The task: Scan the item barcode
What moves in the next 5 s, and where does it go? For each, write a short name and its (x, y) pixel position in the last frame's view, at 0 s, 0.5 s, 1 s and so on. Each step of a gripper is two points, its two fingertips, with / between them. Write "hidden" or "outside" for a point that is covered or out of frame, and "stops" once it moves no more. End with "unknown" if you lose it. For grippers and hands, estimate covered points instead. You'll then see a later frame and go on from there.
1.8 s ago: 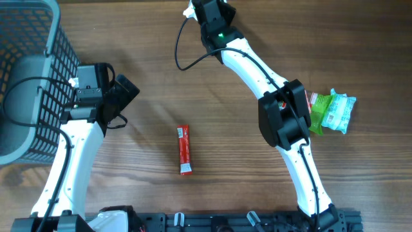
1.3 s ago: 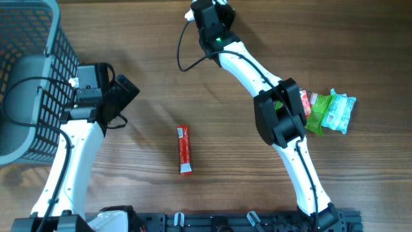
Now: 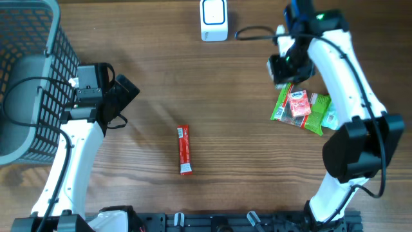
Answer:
red stick packet: (185, 150) (185, 150) (185, 150) (185, 150) (185, 150) (186, 148) (194, 136) (200, 126) (200, 126) hidden hidden
small green and white box: (274, 73) (267, 110) (264, 115) stops
robot's right gripper: (276, 84)/(281, 83) (261, 114)/(281, 113) (218, 107)/(245, 102) (177, 134)/(193, 131) (182, 147)/(191, 146) (183, 150)/(189, 149) (200, 117)/(207, 115) (201, 116)/(213, 110) (202, 142)/(211, 135) (210, 136)/(215, 132) (207, 140)/(219, 131)

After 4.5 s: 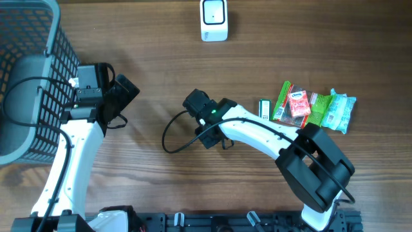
red stick packet: hidden hidden (225, 106) (225, 106) (225, 107) (227, 108) (230, 94) (233, 56) (236, 21) hidden (221, 9)
robot's right gripper: (210, 136)/(214, 133) (208, 141)/(219, 132) (217, 129)/(220, 127) (229, 122)/(237, 117) (227, 122)/(236, 118) (228, 124)/(229, 124) (241, 100)/(241, 100) (236, 85)/(236, 85) (241, 28)/(242, 28) (234, 19)/(235, 19) (235, 23)/(235, 23)

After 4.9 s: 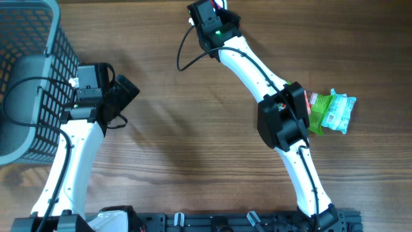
red stick packet: (220, 7) (226, 15) (225, 20) (231, 33) (248, 61) (266, 88) (273, 99) stops
robot's right gripper: (233, 21)/(234, 20) (243, 31)/(243, 30) (241, 28)/(241, 27) (240, 28)/(240, 28) (273, 65)/(273, 65) (273, 114)/(273, 114) (273, 112)/(285, 110) (257, 105)/(271, 103) (240, 78)/(268, 76) (236, 65)/(265, 63) (262, 25)/(302, 22)

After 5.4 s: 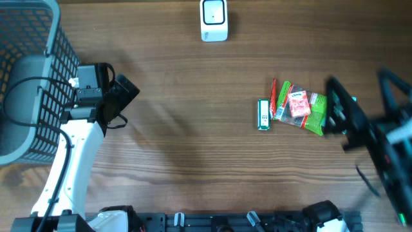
robot's left gripper: (108, 110)/(131, 87) (108, 110)/(131, 87) (108, 110)/(131, 87) (108, 110)/(131, 87) (108, 110)/(131, 87) (108, 110)/(131, 87) (108, 110)/(131, 87) (92, 101)/(115, 76) (68, 147)/(93, 126) (59, 138)/(83, 130) (79, 115)/(103, 114)
robot's right gripper: (330, 77)/(380, 68) (345, 119)/(385, 123) (328, 118)/(369, 112) (292, 119)/(327, 116) stops

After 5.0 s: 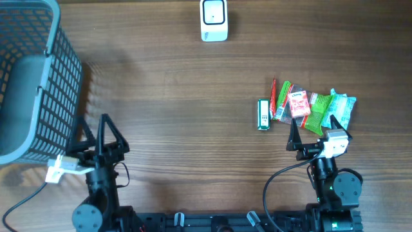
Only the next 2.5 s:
robot's left gripper: (79, 115)/(103, 114) (102, 128)/(127, 118) (102, 124)/(136, 121) stops

